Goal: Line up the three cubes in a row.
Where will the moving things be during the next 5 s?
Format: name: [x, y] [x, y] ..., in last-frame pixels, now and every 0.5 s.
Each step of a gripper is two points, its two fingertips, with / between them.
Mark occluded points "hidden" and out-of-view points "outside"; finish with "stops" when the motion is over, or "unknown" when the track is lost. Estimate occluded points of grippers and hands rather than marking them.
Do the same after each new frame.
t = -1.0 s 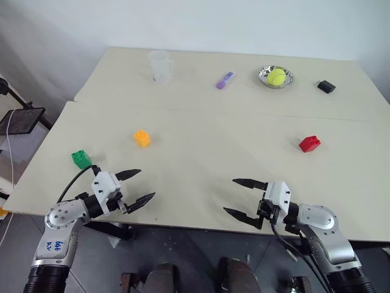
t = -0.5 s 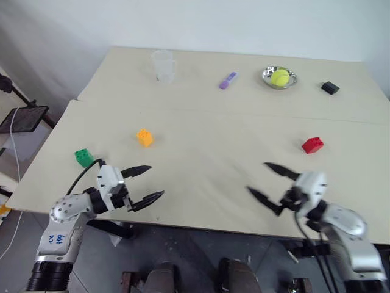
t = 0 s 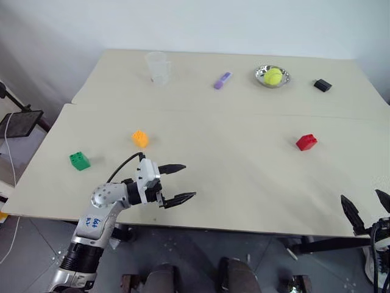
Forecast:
red cube block: [307, 142] [308, 143] [296, 148] [242, 169] [237, 171] [232, 173] [233, 173] [234, 174] [233, 174] stops
green cube block: [80, 161] [82, 160] [81, 160] [80, 161] [81, 160] [82, 159] [83, 159] [105, 161] [159, 168] [192, 169] [189, 168]
left gripper: [186, 166]/[197, 193] [189, 168]/[199, 193] [187, 167]/[198, 193] [169, 170]/[181, 191] [110, 182]/[132, 190] [51, 195]/[82, 188] [64, 172]/[92, 167] [94, 161]/[113, 160] [154, 162]/[162, 171] [190, 159]/[191, 174] [162, 154]/[167, 176]
right gripper: [375, 189]/[341, 195] [335, 142]/[308, 148] [301, 143]/[289, 148] [241, 161]/[239, 176] [239, 162]/[235, 187] [236, 164]/[232, 198] [231, 171]/[229, 207] [234, 174]/[232, 209] [249, 171]/[244, 204] [256, 175]/[249, 207] [249, 174]/[242, 206]

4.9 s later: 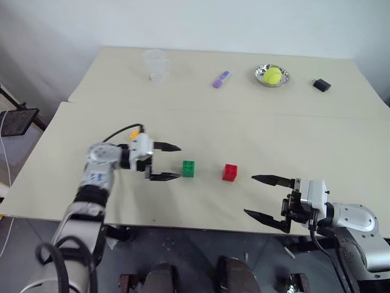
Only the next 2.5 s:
orange cube block: [138, 139] [144, 137] [141, 138] [141, 142] [154, 158] [161, 167]
left gripper: [182, 150]/[182, 175] [82, 173]/[107, 180] [116, 148]/[136, 156] [141, 134]/[154, 141] [159, 151]/[164, 162] [170, 162]/[169, 173]
right gripper: [251, 177]/[244, 209] [243, 161]/[233, 192] [246, 163]/[234, 193] [250, 167]/[236, 196] [255, 166]/[241, 196] [257, 167]/[243, 197]

